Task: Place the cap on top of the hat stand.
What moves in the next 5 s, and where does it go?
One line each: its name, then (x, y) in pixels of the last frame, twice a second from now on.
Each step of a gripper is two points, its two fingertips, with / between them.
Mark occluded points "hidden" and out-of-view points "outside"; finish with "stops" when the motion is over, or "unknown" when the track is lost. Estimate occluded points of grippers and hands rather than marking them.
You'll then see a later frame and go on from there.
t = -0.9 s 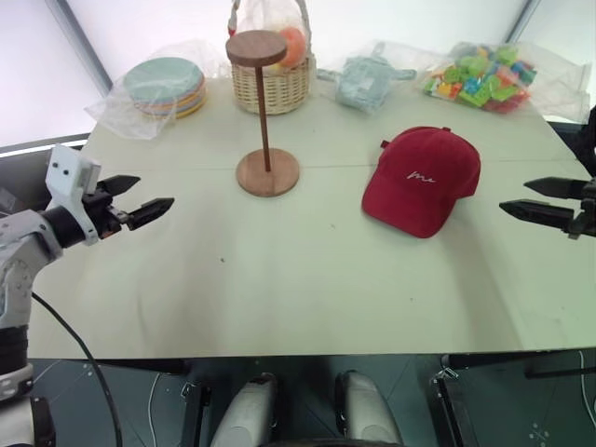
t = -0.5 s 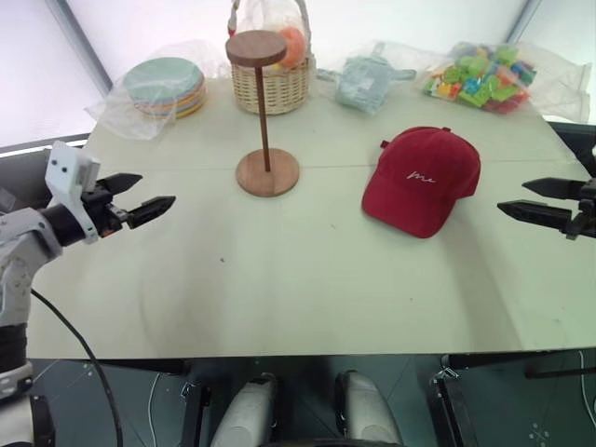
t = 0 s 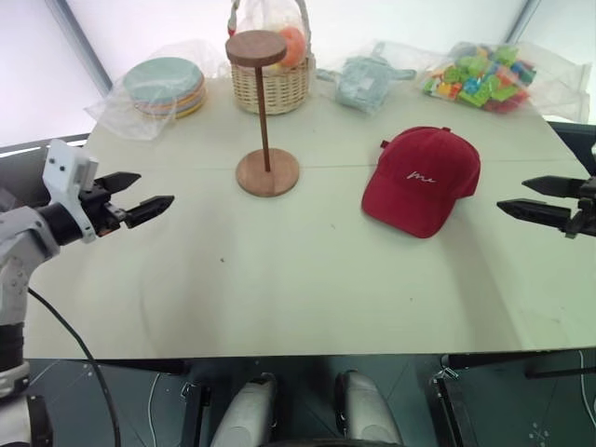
red baseball cap: (422, 181) (422, 181) (422, 181) (422, 181) (417, 178) (416, 166) (416, 133) hidden hidden (229, 42) (247, 79)
left gripper: (142, 175)/(174, 197) (145, 165)/(170, 196) (174, 147)/(193, 183) (181, 158)/(200, 191) (178, 159)/(200, 192) (176, 155)/(199, 187) (170, 150)/(195, 182) (152, 127)/(177, 160) (119, 112)/(152, 142) (102, 104)/(139, 131) (113, 105)/(149, 131)
right gripper: (521, 183)/(496, 204) (520, 183)/(495, 204) (449, 209)/(438, 256) (409, 202)/(414, 245) (389, 199)/(392, 237) (404, 200)/(406, 207) (410, 156)/(409, 162) outside outside (239, 77)/(242, 90) (254, 115)/(256, 128)

